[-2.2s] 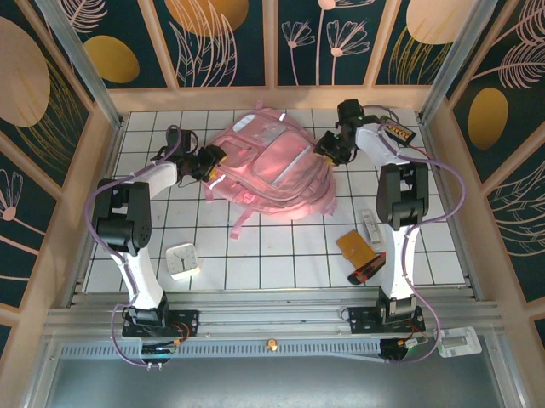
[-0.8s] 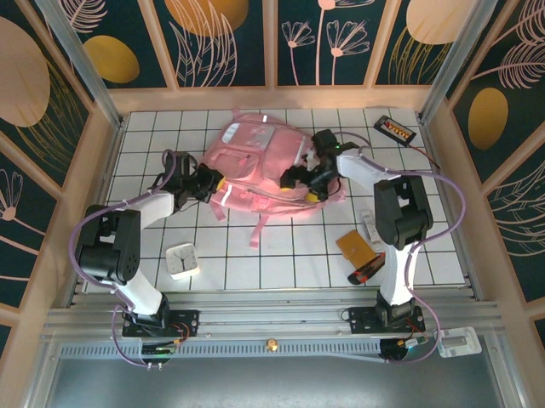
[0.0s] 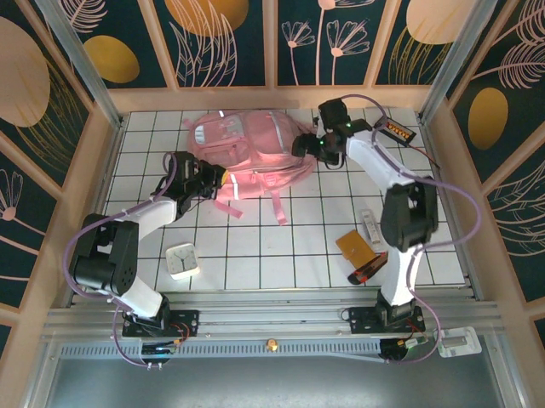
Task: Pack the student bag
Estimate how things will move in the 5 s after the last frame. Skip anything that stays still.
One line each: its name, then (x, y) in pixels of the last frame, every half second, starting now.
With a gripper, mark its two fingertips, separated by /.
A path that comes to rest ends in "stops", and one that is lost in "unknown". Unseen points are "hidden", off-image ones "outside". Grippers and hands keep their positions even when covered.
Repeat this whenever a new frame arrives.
robot's right gripper: (296, 153)/(318, 158) (260, 179)/(278, 179) (252, 170)/(264, 170) (256, 187)/(266, 187) (255, 177)/(264, 178) (257, 173)/(264, 175) (261, 173)/(263, 173) (258, 173)/(263, 174) (256, 174)/(263, 176) (265, 177)/(267, 177) (290, 174)/(291, 175)

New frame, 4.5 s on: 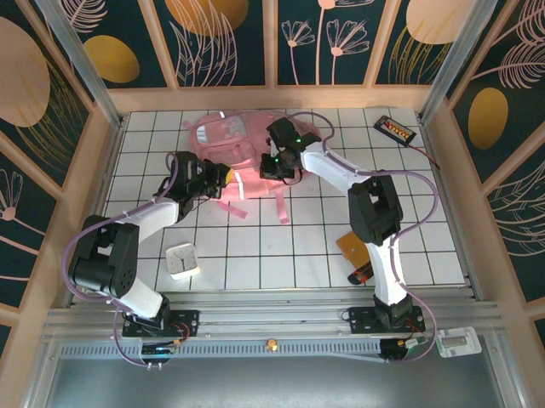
robot's left gripper: (230, 170)/(230, 170) (228, 171)/(228, 171) (217, 172)/(217, 172) (197, 147)/(198, 146) (220, 159)/(228, 146) (249, 169)/(253, 159) (252, 171)/(256, 162) (252, 182)/(256, 172) (258, 172)/(258, 172) (255, 173)/(255, 173) (228, 183)/(228, 183)
robot's right gripper: (265, 177)/(266, 177) (290, 175)/(291, 175) (296, 171)/(297, 172) (278, 175)/(279, 175) (280, 174)/(280, 174) (279, 174)/(279, 174) (279, 173)/(279, 173) (278, 174)/(279, 174) (279, 173)/(279, 173) (294, 169)/(295, 170) (320, 148)/(322, 149)

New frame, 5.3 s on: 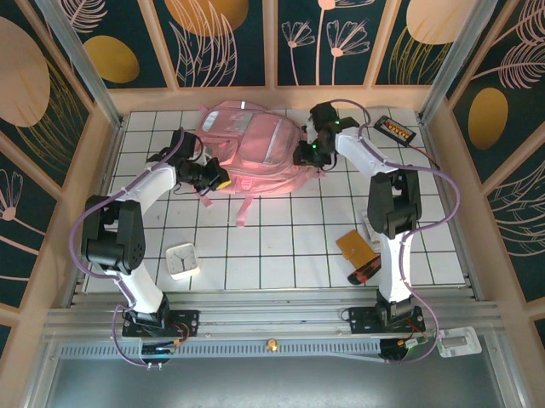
pink backpack: (251, 151) (251, 151) (249, 152) (246, 152) (244, 153) stops
robot's left gripper: (229, 182)/(229, 181) (230, 178)/(230, 178) (231, 177)/(231, 176) (231, 179)/(233, 177) (253, 199)/(267, 178) (252, 195)/(263, 172) (251, 191)/(263, 168) (247, 188)/(258, 165) (245, 188)/(256, 165) (244, 188)/(256, 165) (254, 190)/(265, 167)
robot's right gripper: (297, 163)/(305, 164) (295, 167)/(303, 167) (294, 170)/(301, 168) (296, 170)/(296, 170) (284, 176)/(284, 176) (278, 180)/(283, 180) (278, 176)/(288, 175) (278, 182)/(286, 181) (280, 184)/(285, 184) (285, 179)/(285, 179) (287, 171)/(287, 171)

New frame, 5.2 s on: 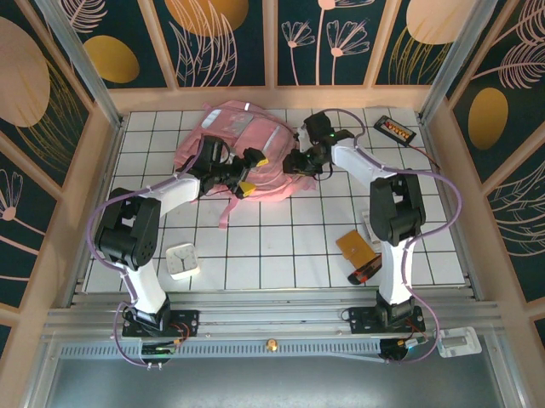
pink backpack: (242, 154) (242, 154) (242, 154) (242, 154) (241, 154) (241, 155) (236, 157) (237, 158) (246, 156) (231, 163) (220, 168)
robot's left gripper: (255, 185)/(266, 162) (256, 188)/(266, 165) (253, 190)/(264, 166) (255, 183)/(264, 160) (253, 192)/(261, 171) (258, 182)/(259, 179) (249, 178)/(249, 178) (214, 186)/(214, 186) (188, 184)/(188, 184) (202, 214)/(219, 192) (231, 225)/(238, 198)
robot's right gripper: (285, 172)/(294, 173) (281, 181)/(288, 180) (284, 181)/(287, 181) (286, 179)/(286, 179) (278, 177)/(278, 177) (278, 175)/(278, 175) (281, 173)/(281, 173) (254, 189)/(255, 189) (299, 150)/(299, 150) (269, 184)/(269, 184) (253, 187)/(254, 187)

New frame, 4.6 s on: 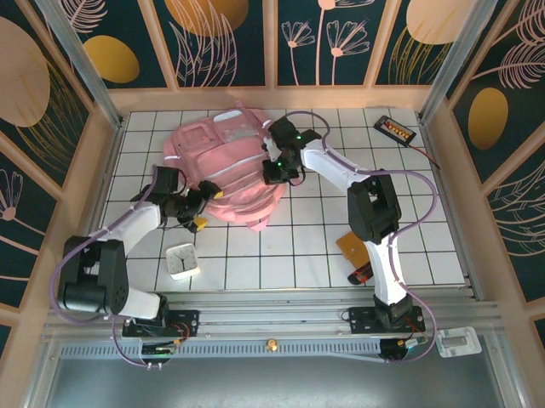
pink backpack: (227, 165) (219, 168) (237, 161) (245, 161) (246, 167) (247, 167) (247, 167) (247, 167) (247, 165) (248, 163) (248, 161)
robot's left gripper: (207, 219)/(220, 195) (232, 225)/(239, 201) (235, 197)/(235, 196) (201, 202)/(202, 202) (200, 204)/(200, 204) (177, 202)/(204, 190) (209, 192)/(218, 171) (219, 183)/(222, 164) (225, 176)/(225, 175) (227, 169)/(227, 169) (227, 162)/(227, 162)
robot's right gripper: (267, 183)/(267, 183) (253, 187)/(253, 187) (265, 180)/(265, 180) (277, 185)/(277, 185) (296, 179)/(296, 179) (305, 159)/(321, 162) (282, 161)/(296, 163) (279, 166)/(290, 167) (273, 170)/(286, 172) (264, 166)/(275, 165) (265, 176)/(275, 175)

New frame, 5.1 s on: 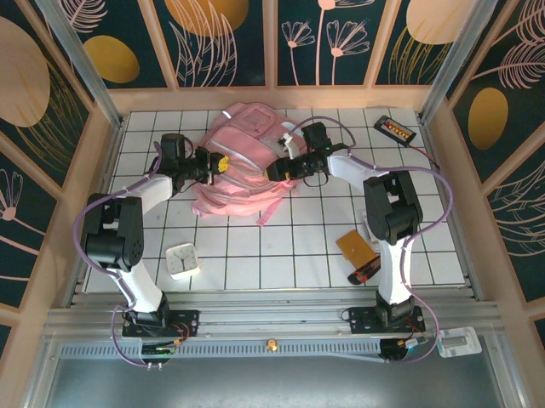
pink backpack: (248, 161) (248, 161) (248, 161) (248, 161) (248, 161) (248, 161) (257, 160) (269, 160) (276, 159) (279, 156) (280, 156)
robot's left gripper: (227, 161)/(227, 161) (227, 159)/(227, 159) (227, 158)/(227, 158) (227, 157)/(227, 157) (227, 157)/(227, 157) (228, 158)/(228, 158) (241, 158)/(241, 157) (259, 162)/(259, 162) (235, 173)/(241, 146) (227, 142)/(238, 133) (246, 147)/(255, 141)
robot's right gripper: (266, 177)/(275, 176) (266, 176)/(272, 175) (266, 175)/(277, 174) (262, 176)/(271, 175) (264, 179)/(271, 176) (269, 181)/(269, 181) (274, 185)/(274, 185) (282, 184)/(282, 184) (300, 178)/(300, 178) (307, 177)/(307, 177) (308, 182)/(308, 182)

